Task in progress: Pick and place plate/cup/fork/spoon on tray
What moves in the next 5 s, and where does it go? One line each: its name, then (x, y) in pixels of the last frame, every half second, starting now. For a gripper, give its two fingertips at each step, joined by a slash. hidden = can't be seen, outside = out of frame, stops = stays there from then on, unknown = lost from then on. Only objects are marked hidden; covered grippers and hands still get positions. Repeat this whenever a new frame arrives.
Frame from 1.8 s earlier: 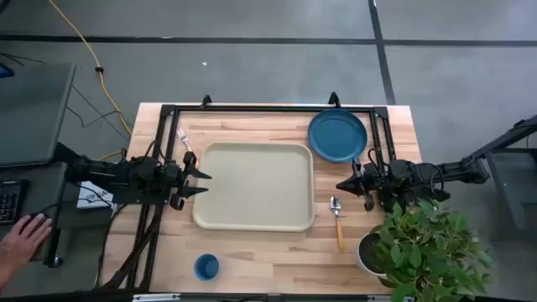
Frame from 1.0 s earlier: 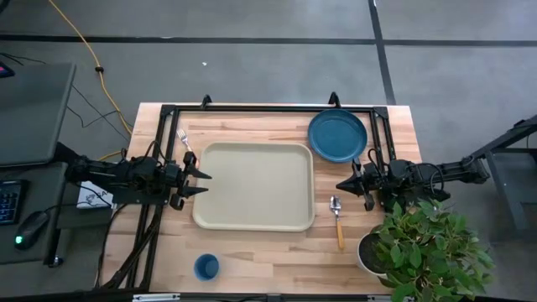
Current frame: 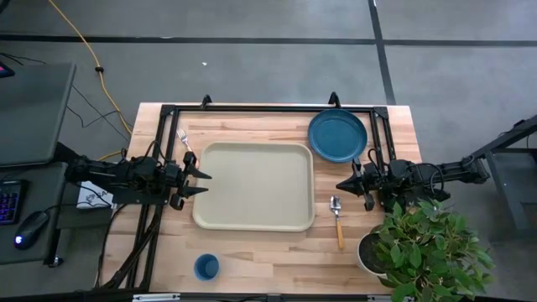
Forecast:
robot's left gripper: (211, 180)/(208, 190) (211, 180)/(208, 190) (211, 180)/(208, 190) (211, 177)/(208, 187) (210, 162)/(211, 173) (171, 123)/(168, 130) (187, 101)/(196, 105) (185, 135)/(193, 135) (183, 150)/(191, 147) (186, 152)/(193, 148) (189, 151)/(190, 150)

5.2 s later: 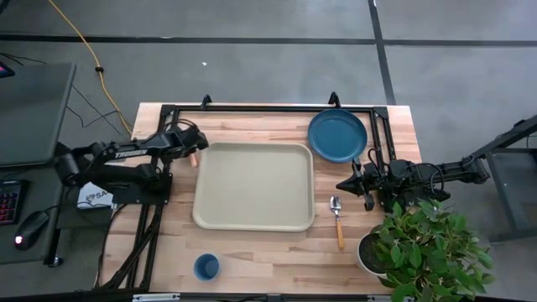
fork with orange handle: (189, 145) (199, 131) (209, 171) (211, 181) (211, 185) (209, 188) stops
robot's left gripper: (189, 146)/(189, 145) (202, 133)/(203, 133) (209, 178)/(209, 178) (210, 187)/(210, 187) (211, 189)/(212, 189) (204, 190)/(212, 190) (205, 176)/(213, 176) (225, 151)/(225, 157) (211, 139)/(207, 148) stops
robot's right gripper: (336, 187)/(336, 187) (336, 187)/(336, 187) (336, 187)/(336, 187) (336, 187)/(336, 187) (336, 187)/(336, 187) (336, 187)/(336, 187) (336, 187)/(336, 187) (337, 172)/(337, 172) (362, 130)/(362, 130) (334, 175)/(340, 173) (334, 203)/(342, 201)

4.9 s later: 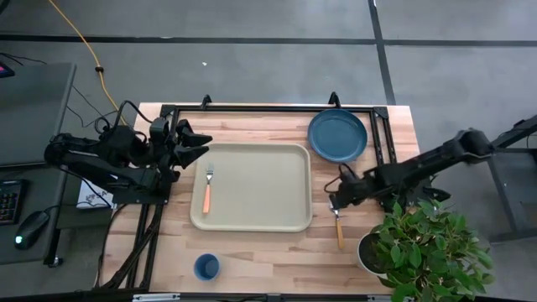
spoon with yellow-orange handle: (338, 222) (338, 222) (338, 215) (304, 190) (269, 173) (252, 165) (250, 158) (248, 151) (225, 131) (206, 122) (205, 122)
robot's left gripper: (212, 139)/(209, 148) (212, 139)/(209, 148) (212, 139)/(209, 147) (213, 140)/(210, 147) (232, 151)/(231, 158) (251, 164)/(252, 171) (252, 159)/(253, 167) (253, 163)/(254, 163) (231, 143)/(231, 143) (208, 132)/(208, 132) (212, 135)/(212, 135)
robot's right gripper: (335, 204)/(343, 202) (331, 204)/(338, 202) (334, 194)/(335, 193) (301, 161)/(301, 161) (263, 147)/(263, 147) (248, 140)/(248, 140) (246, 129)/(246, 129) (246, 126)/(246, 126) (262, 126)/(265, 121) (296, 143)/(302, 135) (294, 143)/(298, 136)

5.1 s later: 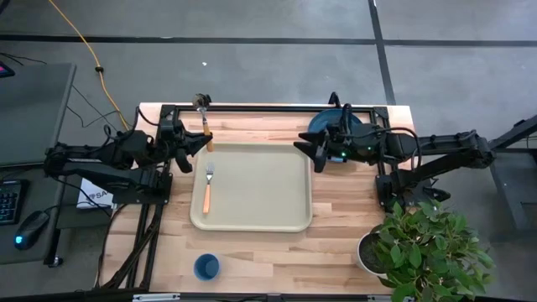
spoon with yellow-orange handle: (206, 122) (216, 142) (219, 166) (216, 182) (216, 190) (216, 193) (216, 193) (219, 191) (222, 189) stops
robot's left gripper: (212, 135)/(212, 135) (217, 147)/(217, 147) (220, 180)/(220, 180) (216, 196)/(216, 196) (217, 201)/(217, 201) (218, 204)/(218, 204) (218, 202)/(219, 202) (218, 198)/(221, 198) (221, 198)/(226, 196) stops

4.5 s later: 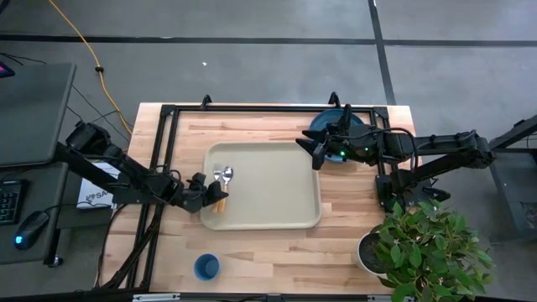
robot's left gripper: (224, 196)/(228, 194) (225, 196)/(229, 194) (223, 196)/(228, 196) (224, 194)/(229, 193) (227, 194)/(232, 193) (236, 184)/(238, 183) (231, 147)/(229, 148) (213, 111)/(216, 122) (208, 108)/(210, 118) stops
robot's right gripper: (296, 140)/(302, 133) (296, 140)/(302, 133) (296, 140)/(302, 133) (296, 140)/(302, 133) (296, 140)/(302, 133) (295, 139)/(301, 132) (295, 131)/(299, 125) (295, 129)/(299, 122) (295, 129)/(299, 122) (303, 122)/(311, 115) (335, 162)/(343, 155)

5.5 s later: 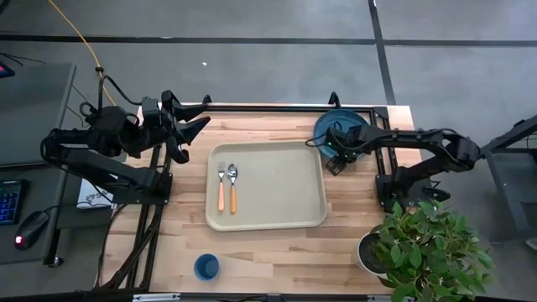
blue plate: (342, 136) (344, 135) (347, 133) (355, 121) (331, 87) (286, 106) (276, 163) (273, 183) stops
robot's right gripper: (337, 164)/(344, 157) (337, 167)/(343, 159) (342, 158)/(342, 158) (345, 146)/(345, 146) (325, 110)/(325, 110) (290, 146)/(290, 146) (291, 202)/(291, 202) (290, 208)/(290, 208) (287, 211)/(286, 209) (285, 214)/(283, 210) (282, 219)/(280, 208)

